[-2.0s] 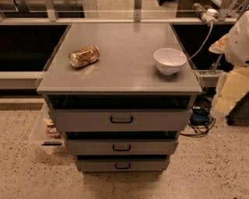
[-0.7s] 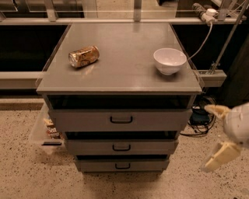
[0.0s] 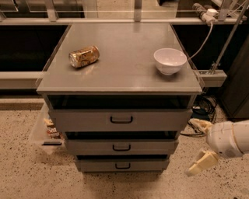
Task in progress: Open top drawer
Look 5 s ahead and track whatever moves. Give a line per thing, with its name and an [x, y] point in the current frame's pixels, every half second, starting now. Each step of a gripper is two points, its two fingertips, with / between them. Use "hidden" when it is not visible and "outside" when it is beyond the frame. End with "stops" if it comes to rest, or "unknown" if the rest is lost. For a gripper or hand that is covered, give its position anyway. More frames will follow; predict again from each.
robot gripper: [191, 121]/[188, 173] [194, 114]/[188, 164] [192, 108]/[185, 154] [187, 105]/[179, 146] [181, 107]/[172, 145] [177, 104]/[167, 142] [174, 103]/[165, 141] [169, 102]/[161, 136] [167, 99]/[159, 134] [168, 102]/[161, 138] [170, 106]/[164, 142]

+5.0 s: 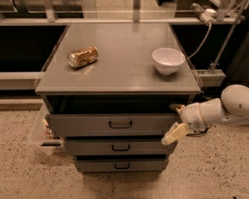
gray drawer with black handle: [120, 119] [121, 120] [121, 123] [121, 125] stops
robot gripper: [170, 106]/[164, 142] [173, 108]/[166, 145] [177, 115]/[170, 158] [177, 122]/[173, 165] [178, 129]/[177, 177] [177, 128]/[177, 179] [176, 119]/[175, 167] [177, 114]/[174, 157] [177, 113]/[172, 150] [173, 114]/[170, 147] [173, 114]/[170, 146]

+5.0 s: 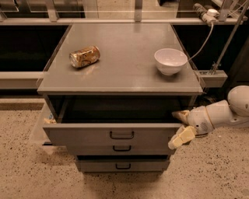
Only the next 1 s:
gray drawer with black handle: [121, 125] [121, 128] [121, 130]
robot gripper: [173, 114]/[170, 146] [176, 121]/[174, 156] [184, 131]/[179, 177]

